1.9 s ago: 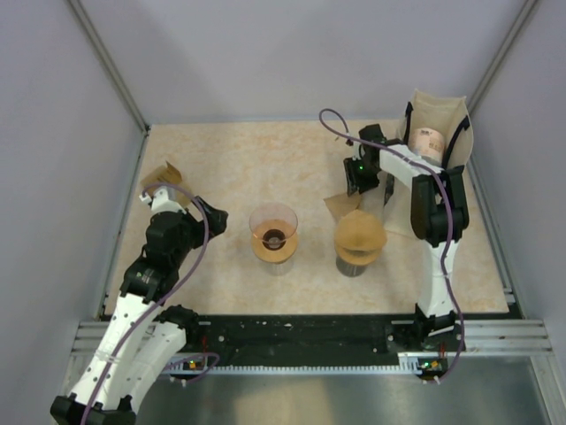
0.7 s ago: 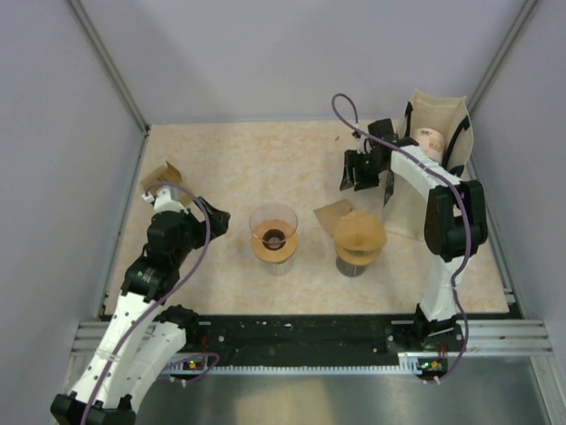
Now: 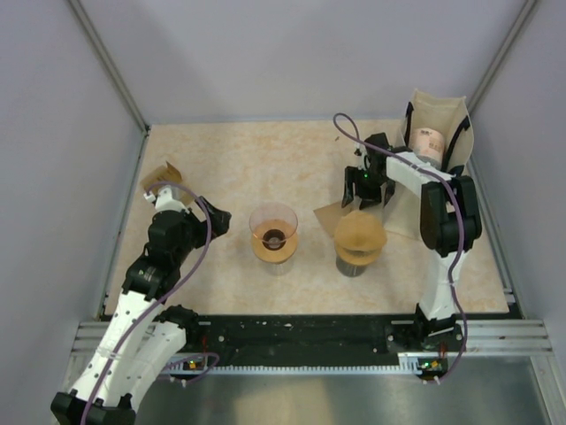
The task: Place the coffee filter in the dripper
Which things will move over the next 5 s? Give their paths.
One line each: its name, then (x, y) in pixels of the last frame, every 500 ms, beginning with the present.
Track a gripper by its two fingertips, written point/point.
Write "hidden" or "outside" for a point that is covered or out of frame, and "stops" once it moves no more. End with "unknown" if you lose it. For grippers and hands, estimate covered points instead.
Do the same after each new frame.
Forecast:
brown paper coffee filter: (334, 217) (329, 220) (332, 212) (336, 201) (343, 176) (328, 155) (313, 139) (312, 139) (312, 142) (312, 142) (311, 151)
robot's left gripper: (204, 227)/(228, 214) (204, 227)/(229, 214) (204, 227)/(229, 214) (204, 226)/(229, 214) (205, 210)/(229, 199) (230, 161)/(257, 160) (271, 154)/(300, 163) (292, 160)/(320, 172) (288, 152)/(316, 160) (290, 149)/(316, 156) (299, 149)/(309, 152)
robot's right gripper: (344, 206)/(359, 208) (343, 210)/(345, 211) (341, 207)/(341, 207) (343, 185)/(343, 185) (347, 168)/(347, 168) (335, 138)/(335, 138) (318, 131)/(318, 131) (315, 130)/(315, 130) (315, 135)/(315, 135) stops

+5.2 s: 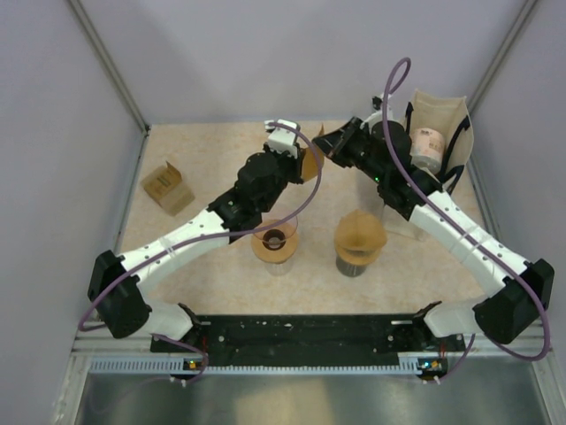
brown paper coffee filter: (311, 157) (307, 157) (304, 159) (305, 158) (306, 160) (297, 165) (285, 170) (268, 181) (266, 205) (271, 213) (275, 221)
robot's left gripper: (303, 150)/(304, 150) (300, 153)/(300, 153) (298, 157)/(298, 157) (291, 158)/(291, 158) (281, 156)/(281, 156) (276, 162)/(276, 162) (266, 166)/(266, 166) (247, 186)/(247, 186) (250, 205)/(250, 205) (261, 217)/(261, 217) (258, 221)/(258, 221)
robot's right gripper: (314, 140)/(314, 140) (316, 136)/(336, 141) (313, 149)/(338, 151) (315, 159)/(326, 160) (323, 159)/(323, 159) (316, 163)/(319, 163) (326, 166)/(355, 164) (369, 179)/(402, 183) (404, 179)/(439, 190) stops

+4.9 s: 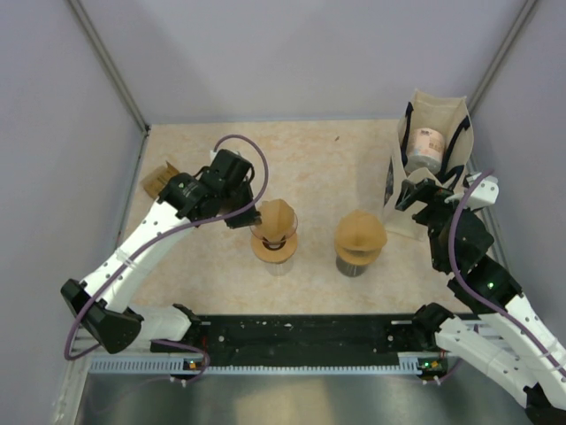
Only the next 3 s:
robot's left gripper: (259, 221)/(259, 221) (257, 221)/(257, 221) (259, 223)/(260, 223) (256, 222)/(261, 220) (247, 216)/(262, 212) (260, 205)/(276, 202) (259, 223)/(276, 220)

